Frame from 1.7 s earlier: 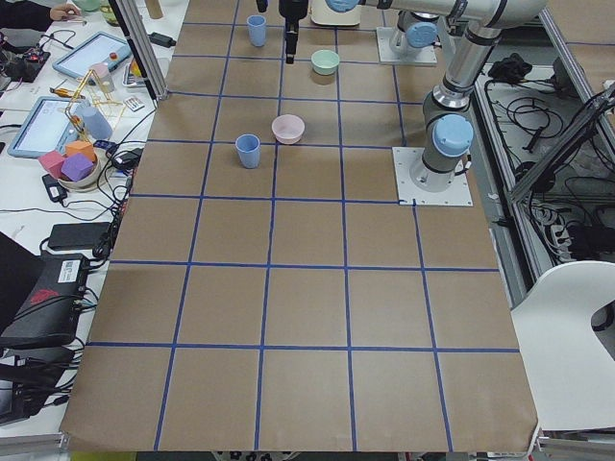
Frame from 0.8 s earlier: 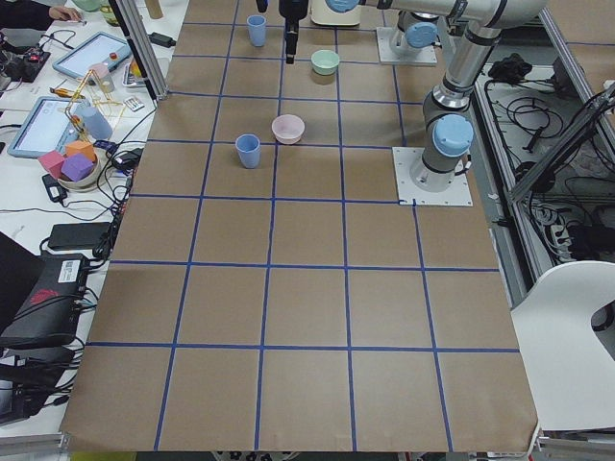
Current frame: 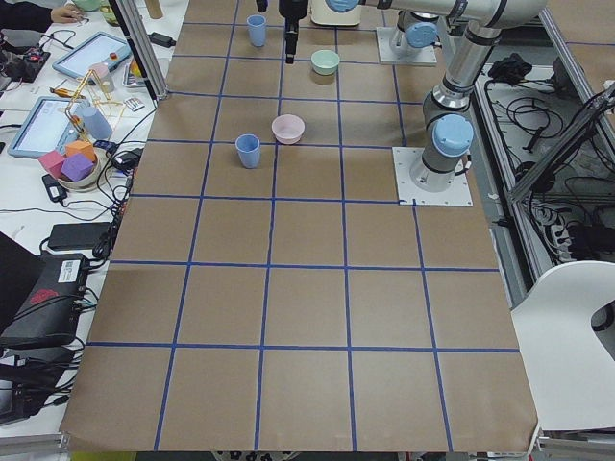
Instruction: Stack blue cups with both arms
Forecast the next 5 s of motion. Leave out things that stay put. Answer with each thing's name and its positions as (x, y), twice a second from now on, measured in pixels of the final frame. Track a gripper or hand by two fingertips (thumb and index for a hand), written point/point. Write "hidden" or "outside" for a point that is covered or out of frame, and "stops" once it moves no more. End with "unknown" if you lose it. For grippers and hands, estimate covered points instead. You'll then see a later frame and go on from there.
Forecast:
blue cup: (248, 151) (248, 151) (248, 151) (248, 151) (248, 151) (248, 151) (248, 151) (246, 144) (242, 132) (250, 115) (267, 95)
blue cup: (257, 30) (257, 30) (257, 30) (257, 30) (257, 30) (257, 30) (257, 30) (257, 30) (257, 30) (256, 25) (256, 17)
person's hand: (77, 12)/(84, 17) (71, 9)/(76, 15) (69, 9)/(73, 14) stops
robot's left gripper: (289, 64)/(290, 46) (289, 64)/(290, 46) (289, 66)/(289, 47) (276, 80)/(276, 61) (243, 112)/(248, 94) (239, 140)/(245, 122) (247, 149)/(252, 131) (248, 147)/(250, 141) (246, 135)/(246, 135) (245, 94)/(245, 94) (276, 67)/(276, 66)
robot's right gripper: outside outside outside outside outside (258, 0)/outside (250, 11)/(252, 0) (251, 22)/(253, 10) (255, 25)/(256, 16) (260, 21)/(260, 21) (260, 13)/(260, 12)

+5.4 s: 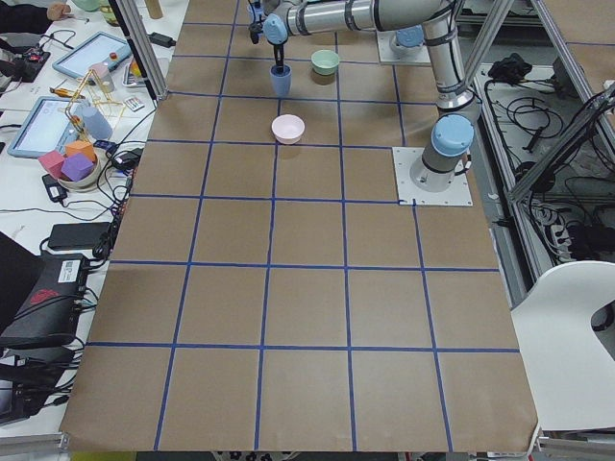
blue cup: (256, 11) hidden hidden hidden hidden hidden (274, 51) (276, 55) (277, 65) (278, 72) (278, 72)
person's hand: (66, 9)/(70, 14) (58, 9)/(62, 14) (50, 9)/(54, 13) outside outside outside outside outside outside outside outside
robot's left gripper: (281, 72)/(281, 71) (279, 77)/(279, 75) (268, 80)/(268, 66) (266, 71)/(270, 53) (278, 71)/(281, 53) (287, 75)/(289, 56) stops
robot's right gripper: (259, 9)/(259, 8) (260, 8)/(260, 8) (261, 6)/(261, 5) outside (270, 11)/(270, 11) (276, 33)/(277, 33) (278, 43)/(278, 43) (279, 47)/(279, 47) (279, 49)/(279, 49) (272, 52)/(274, 42) (271, 17)/(276, 5)

